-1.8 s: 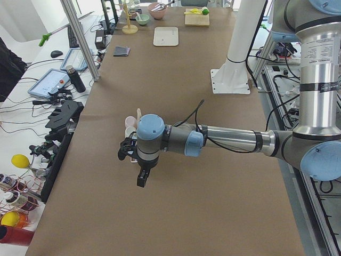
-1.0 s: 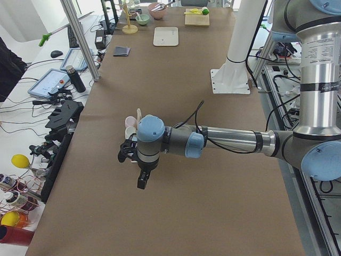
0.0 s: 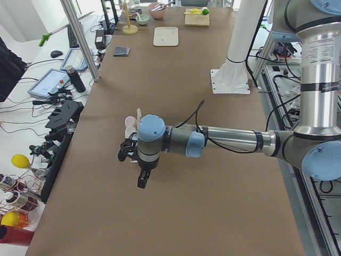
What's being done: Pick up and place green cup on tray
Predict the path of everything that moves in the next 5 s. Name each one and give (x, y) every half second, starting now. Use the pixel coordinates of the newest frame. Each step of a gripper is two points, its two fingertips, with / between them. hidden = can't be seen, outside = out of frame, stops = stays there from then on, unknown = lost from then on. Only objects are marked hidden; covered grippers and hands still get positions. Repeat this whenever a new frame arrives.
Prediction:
cream rectangular tray: (166, 36) (166, 36) (166, 36) (166, 36) (166, 36) (166, 36) (166, 36) (166, 37) (166, 37) (165, 41) (163, 46)
robot's left gripper: (143, 185)/(150, 167) (144, 186)/(150, 167) (144, 186)/(150, 167) (144, 187)/(150, 168) (143, 186)/(150, 167) (141, 171)/(148, 152) (146, 139)/(153, 123) (158, 117)/(168, 106) (164, 95)/(176, 89) (168, 93)/(182, 91) (164, 93)/(178, 97)
robot's right gripper: (174, 6)/(175, 2) (173, 9)/(174, 6) (173, 17)/(173, 14) (167, 21)/(167, 19) (161, 23)/(162, 21) (162, 27)/(162, 25) (163, 29)/(163, 27) (163, 30)/(164, 29) (164, 30)/(164, 29) (163, 30)/(163, 30) (161, 33)/(161, 33)

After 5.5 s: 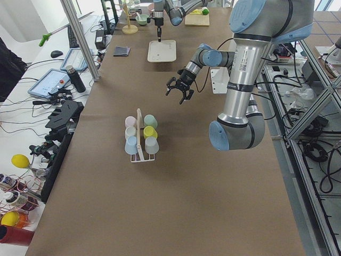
cream rectangular tray: (162, 51) (164, 65) (163, 74) (162, 78) (161, 83) stops
robot's left gripper: (166, 96)/(179, 104) (163, 97)/(173, 109) (161, 103)/(170, 115) (158, 108)/(167, 120) (155, 113)/(163, 124) (152, 115)/(160, 127) (149, 114)/(156, 126) (146, 115)/(153, 127) (144, 117)/(152, 129) (144, 119)/(150, 130) (143, 118)/(148, 127)
robot's right gripper: (159, 42)/(160, 41) (160, 54)/(160, 54) (159, 61)/(159, 61) (157, 67)/(157, 66) (158, 68)/(158, 68) (157, 66)/(158, 63) (155, 49)/(156, 43) (154, 28)/(152, 23) (161, 14)/(160, 8) (170, 6)/(170, 1) (172, 4)/outside

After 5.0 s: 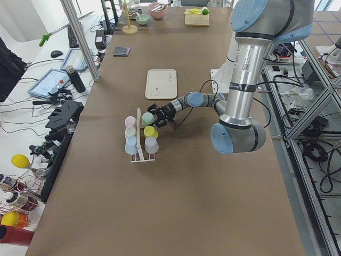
pale green cup: (149, 119) (146, 115) (148, 105) (151, 97) (153, 98) (156, 99) (157, 90) (154, 79) (155, 74) (157, 73) (159, 72)
robot's left gripper: (143, 117)/(148, 126) (140, 115)/(145, 124) (142, 108)/(147, 118) (144, 91)/(148, 102) (142, 92)/(150, 104) (151, 103)/(160, 107) (153, 92)/(161, 92) (148, 80)/(156, 78) (148, 72)/(155, 70) (154, 72)/(161, 68) (156, 74)/(163, 70)

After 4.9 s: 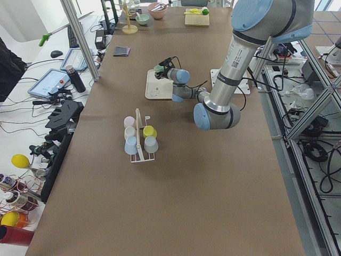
pale green cup: (159, 71) (160, 74) (161, 77) (161, 80) stops
robot's left gripper: (156, 73)/(163, 69) (156, 76)/(163, 72) (156, 77)/(163, 72) (156, 78)/(164, 73) (156, 79)/(166, 73) (154, 71)/(164, 65) (139, 57)/(149, 51) (134, 43)/(144, 39) (127, 68)/(137, 61) (112, 112)/(121, 98) (136, 158)/(140, 139)

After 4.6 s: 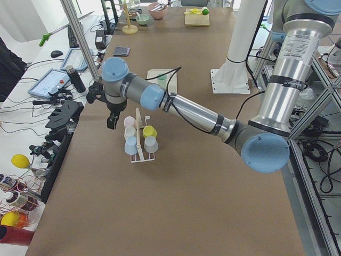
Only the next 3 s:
robot's left gripper: (114, 126)/(121, 110) (141, 166)/(145, 147) (151, 189)/(155, 170) (153, 200)/(158, 181) stops

